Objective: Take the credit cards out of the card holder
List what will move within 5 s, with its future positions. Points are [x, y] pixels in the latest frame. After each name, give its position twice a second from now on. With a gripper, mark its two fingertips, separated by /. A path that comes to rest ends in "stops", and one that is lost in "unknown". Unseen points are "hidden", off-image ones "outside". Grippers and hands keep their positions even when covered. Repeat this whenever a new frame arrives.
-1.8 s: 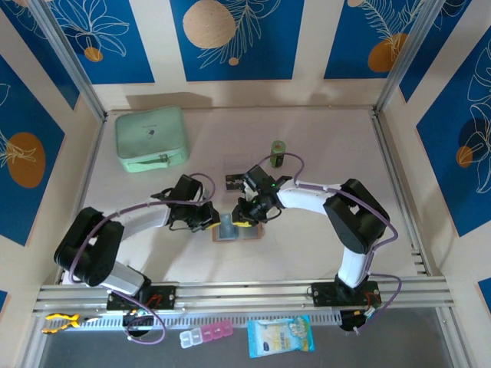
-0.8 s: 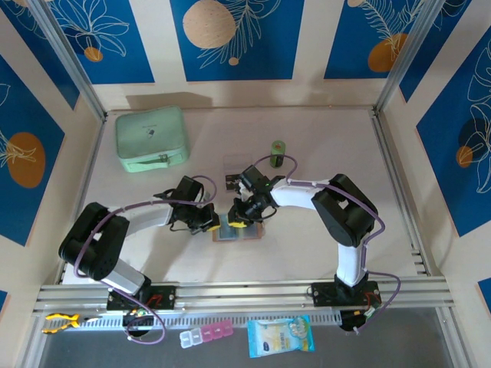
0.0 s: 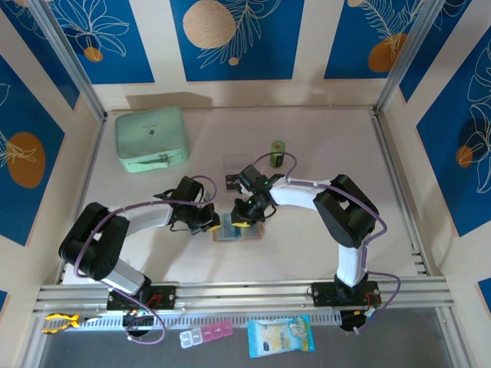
blue credit card: [231, 226] [233, 226] [233, 226] [233, 226] [234, 226] [234, 226] [235, 225] [242, 225] [243, 225] [243, 222] [245, 218]
robot's right gripper: [238, 218]/[242, 219] [238, 217]/[243, 218] [242, 211]/[246, 212] [242, 214]/[246, 216] [242, 219]/[247, 221] [240, 220]/[243, 222] [241, 218]/[242, 218] [250, 217]/[250, 217] [249, 217]/[250, 217] [247, 215]/[248, 215] [251, 210]/[252, 210]

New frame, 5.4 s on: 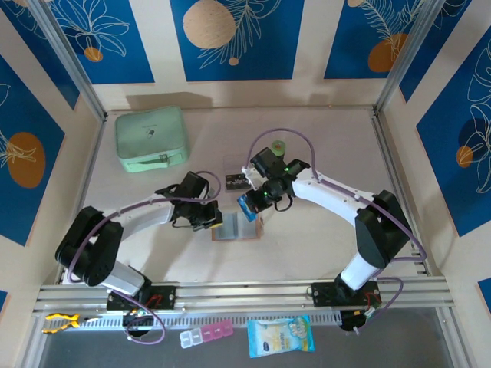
blue credit card: [247, 208] [248, 188] [246, 171] [241, 165] [239, 169] [239, 171] [239, 171] hidden hidden hidden hidden
robot's left gripper: [220, 221]/[220, 221] [212, 211]/[213, 211] [211, 206]/[212, 206] [210, 205]/[211, 204] [209, 205]/[210, 205] [210, 206]/[211, 205] [210, 205]/[212, 205] [210, 205]/[212, 205] [212, 205]/[213, 204] [210, 212]/[211, 211] [212, 211]/[213, 211]
robot's right gripper: [255, 201]/[255, 201] [259, 189]/[259, 189] [256, 161]/[256, 161] [252, 157]/[252, 157] [252, 160]/[253, 155] [244, 151]/[247, 146] [245, 162]/[247, 156] [245, 156]/[248, 152] [237, 174]/[242, 171] [227, 196]/[231, 194] [233, 196]/[237, 195]

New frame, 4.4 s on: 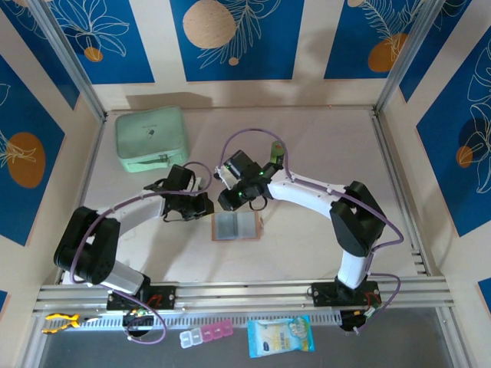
robot's left gripper: [211, 211]/[212, 210] [212, 210]/[213, 210] [214, 213]/[214, 213] [212, 224]/[212, 224] [213, 225]/[213, 225] [212, 225]/[212, 225] [210, 222]/[211, 221] [219, 217]/[224, 215] [223, 224]/[228, 222] [229, 218]/[235, 216] [245, 219]/[254, 216]
robot's right gripper: [227, 197]/[231, 194] [231, 195]/[235, 193] [238, 205]/[243, 204] [231, 218]/[239, 219] [227, 219]/[234, 221] [234, 219]/[240, 221] [236, 221]/[241, 222] [237, 222]/[241, 223] [237, 222]/[240, 224] [240, 213]/[246, 215] [263, 205]/[270, 208]

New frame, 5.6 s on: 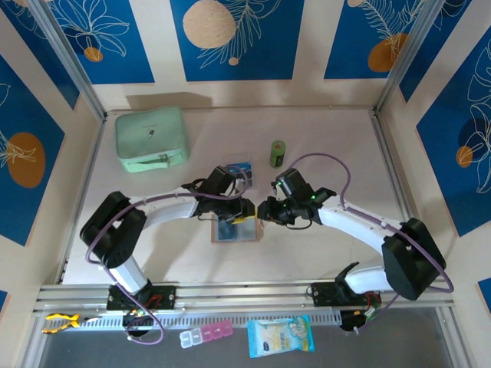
robot's left gripper: [245, 217]/[254, 214] [224, 215]/[229, 213] [215, 221]/[217, 221] [216, 226]/[217, 225] [216, 226]/[216, 226] [216, 226]/[216, 226] [217, 227]/[217, 226] [221, 223]/[221, 223] [223, 226]/[224, 226] stops
robot's right gripper: [263, 210]/[269, 212] [246, 211]/[252, 213] [234, 213]/[239, 215] [232, 216]/[237, 218] [231, 218]/[235, 220] [231, 219]/[235, 220] [235, 218]/[240, 219] [237, 213]/[242, 214] [241, 217]/[246, 218] [241, 219]/[246, 220] [239, 220]/[244, 222]

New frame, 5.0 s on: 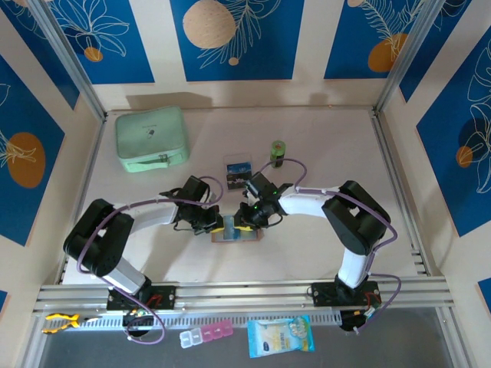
blue credit card: [232, 228] [233, 227] [236, 225] [244, 219] [250, 204] [250, 183] [242, 160] [243, 165] [242, 169] [240, 170] hidden
robot's left gripper: [222, 227]/[223, 227] [222, 227]/[223, 227] [223, 227]/[223, 227] [222, 227]/[223, 227] [221, 224]/[222, 223] [219, 223]/[220, 223] [219, 219]/[220, 219] [217, 220]/[219, 220] [217, 220]/[218, 220] [217, 218]/[218, 218] [213, 222]/[214, 221]
robot's right gripper: [239, 220]/[244, 222] [239, 219]/[241, 220] [243, 216]/[244, 217] [251, 210]/[251, 210] [259, 198]/[259, 197] [260, 174]/[260, 174] [249, 152]/[249, 152] [250, 159]/[250, 159] [251, 164]/[252, 161] [251, 163]/[253, 160] [237, 191]/[240, 191]

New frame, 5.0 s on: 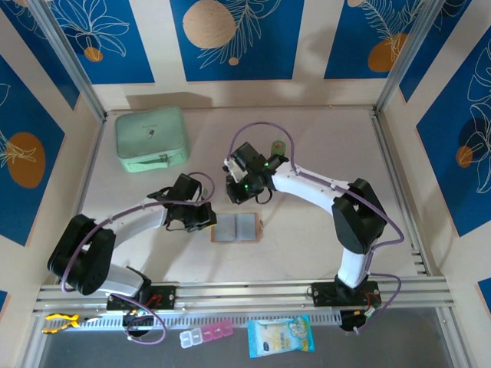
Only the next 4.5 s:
robot's left gripper: [213, 221]/[214, 221] [212, 227]/[212, 227] [211, 231]/[211, 231] [211, 231]/[211, 231] [211, 231]/[211, 231] [211, 232]/[211, 232] [218, 223]/[220, 222] [221, 226]/[226, 224] stops
robot's right gripper: [237, 191]/[240, 190] [233, 210]/[235, 210] [227, 216]/[234, 218] [227, 219]/[234, 221] [231, 221]/[238, 222] [235, 222]/[242, 223] stops

